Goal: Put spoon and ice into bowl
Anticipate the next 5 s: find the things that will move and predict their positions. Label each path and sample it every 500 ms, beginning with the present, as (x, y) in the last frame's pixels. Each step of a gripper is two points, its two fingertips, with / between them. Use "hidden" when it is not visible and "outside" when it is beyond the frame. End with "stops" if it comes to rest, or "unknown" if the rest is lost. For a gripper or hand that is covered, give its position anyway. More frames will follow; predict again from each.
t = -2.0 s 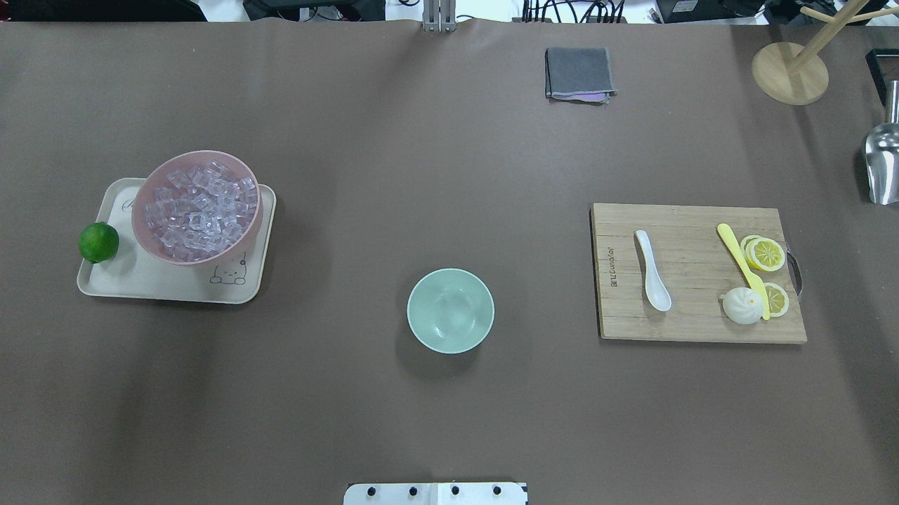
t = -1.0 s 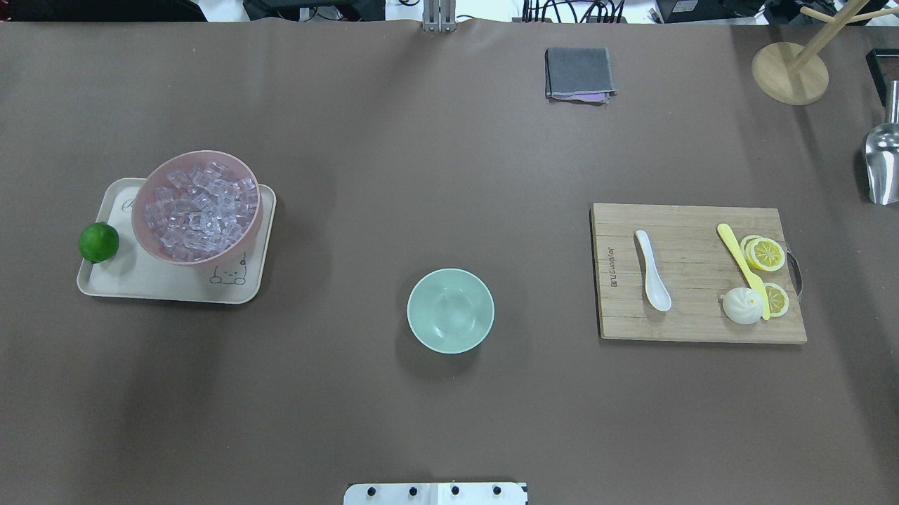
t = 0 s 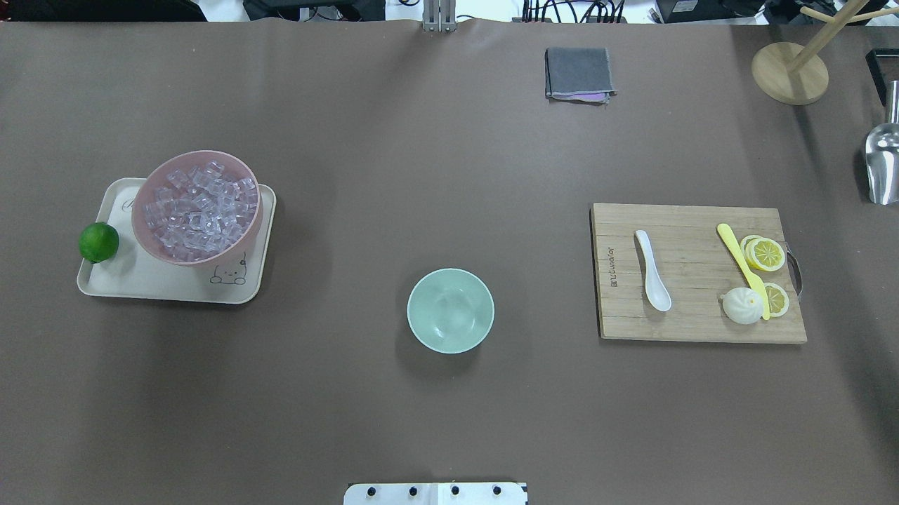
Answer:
clear ice cube: (184, 248) (184, 248) (184, 248) (184, 248) (184, 248) (184, 248) (184, 248) (183, 248) (184, 246) (229, 224) (295, 218)
robot's left gripper: outside outside (38, 128)/(81, 155) (122, 173)/(164, 199) (146, 196)/(181, 218) (155, 209)/(186, 229) (161, 221)/(189, 240) (160, 227)/(182, 243) (167, 229)/(181, 238) (191, 219)/(205, 229) (285, 212)/(300, 217)
robot's right gripper: outside outside (851, 182)/outside (827, 189)/(882, 180) stops

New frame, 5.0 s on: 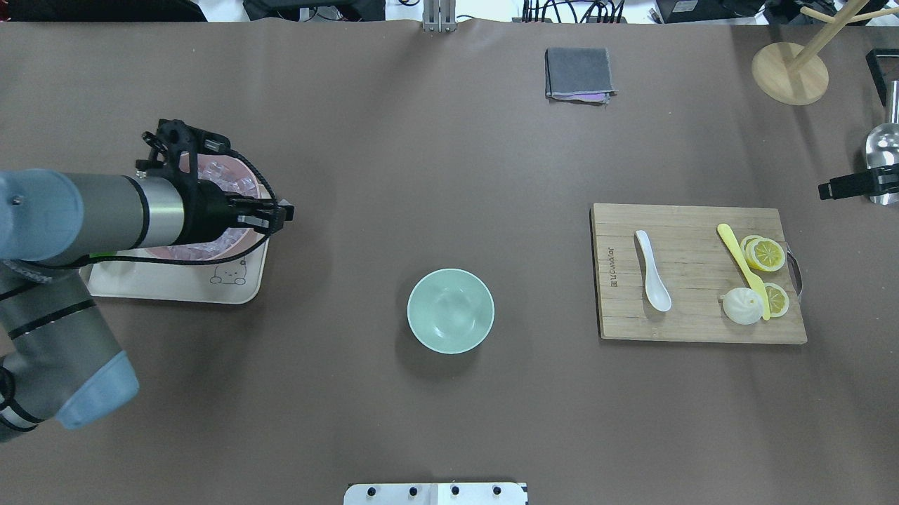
clear ice cube: (288, 213) (391, 286) (448, 330) (456, 328) stops
robot's left gripper: (279, 209)/(294, 215) (391, 277)/(406, 282) (430, 309)/(447, 314) (430, 306)/(467, 317) (363, 261)/(412, 273) (180, 166)/(228, 181) outside outside outside stops
robot's right gripper: (824, 192)/(879, 183) (821, 194)/(876, 185) (819, 195)/(874, 185) (816, 196)/(871, 186) (785, 192)/(840, 186) (736, 205)/(792, 203) (692, 218)/(747, 217) (667, 237)/(720, 233) (641, 250)/(685, 246) (635, 255)/(669, 252) (637, 259)/(658, 257)

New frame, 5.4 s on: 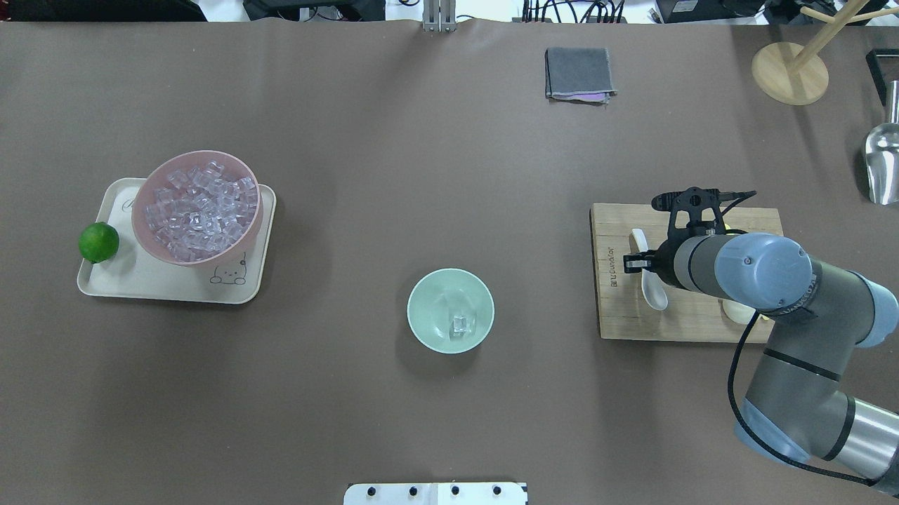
white ceramic spoon: (650, 274) (596, 278) (542, 283) hidden hidden hidden hidden hidden (454, 307) stops
robot's right gripper: (638, 257)/(647, 256) (604, 246)/(614, 246) (547, 254)/(556, 257) (494, 287)/(503, 292) (468, 291)/(476, 296) (464, 287)/(476, 294) (453, 254)/(502, 277) (506, 215)/(562, 227) (618, 186)/(679, 184) (783, 164)/(845, 151) outside

